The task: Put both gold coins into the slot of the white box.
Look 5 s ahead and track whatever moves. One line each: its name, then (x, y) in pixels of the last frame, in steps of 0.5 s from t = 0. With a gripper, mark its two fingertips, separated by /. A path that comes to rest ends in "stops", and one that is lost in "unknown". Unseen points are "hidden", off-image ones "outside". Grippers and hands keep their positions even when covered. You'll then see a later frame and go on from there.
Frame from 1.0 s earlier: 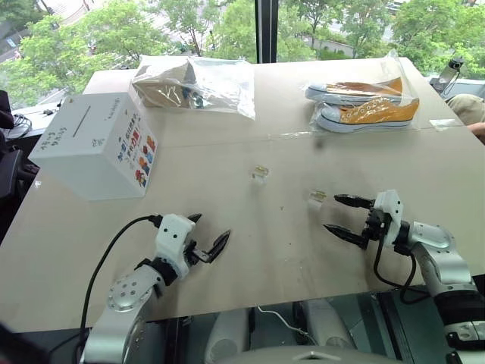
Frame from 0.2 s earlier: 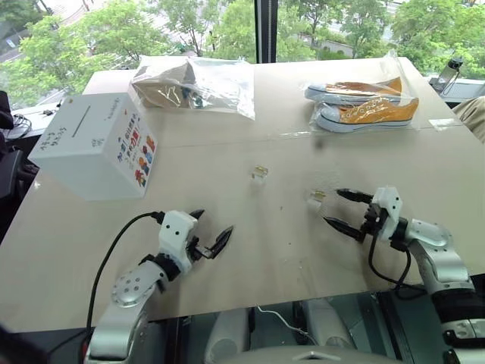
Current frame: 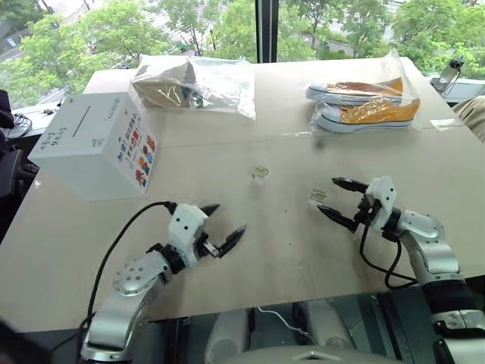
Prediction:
gold coin: (319, 194) (319, 193) (308, 174) (286, 146) (283, 142) (279, 145) (230, 128) (151, 103) (111, 112) (71, 121) hidden
left gripper: (221, 204)/(246, 225) (241, 202)/(263, 233) (246, 158)/(272, 176) (271, 139)/(281, 143) (276, 140)/(284, 144) (274, 140)/(277, 141) (226, 122)/(228, 124) (151, 98)/(153, 100) (112, 107)/(114, 109) (74, 116)/(76, 118) (47, 114)/(90, 115)
right gripper: (331, 179)/(316, 206) (320, 190)/(318, 194) (308, 171)/(307, 174) (290, 141)/(287, 144) (288, 136)/(286, 140) (284, 140)/(281, 142) (301, 130)/(293, 140) (298, 114)/(288, 140) (290, 114)/(281, 143) (281, 113)/(274, 147) (280, 113)/(271, 146)

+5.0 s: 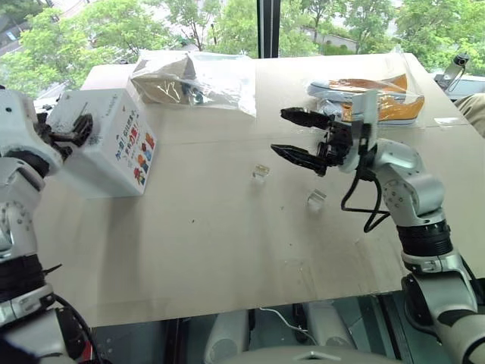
gold coin: (261, 170) (254, 168) (254, 167) (247, 145) (236, 118) (224, 104) (214, 114) (194, 112) (97, 93) (55, 121) hidden
left gripper: (47, 114)/(90, 115) (170, 171)/(198, 197) (172, 180)/(199, 205) (181, 153)/(201, 170) (193, 122)/(202, 128) (203, 105)/(206, 105) (211, 112)/(215, 112) (191, 110)/(194, 111) (96, 90)/(99, 93) (57, 118)/(59, 121) (61, 121)/(64, 124)
right gripper: (280, 113)/(271, 146) (258, 147)/(246, 172) (251, 160)/(251, 165) (245, 137)/(243, 141) (237, 108)/(235, 112) (225, 93)/(223, 96) (216, 102)/(214, 105) (217, 100)/(218, 113) (239, 113)/(233, 144) (234, 114)/(228, 146) (235, 110)/(229, 143)

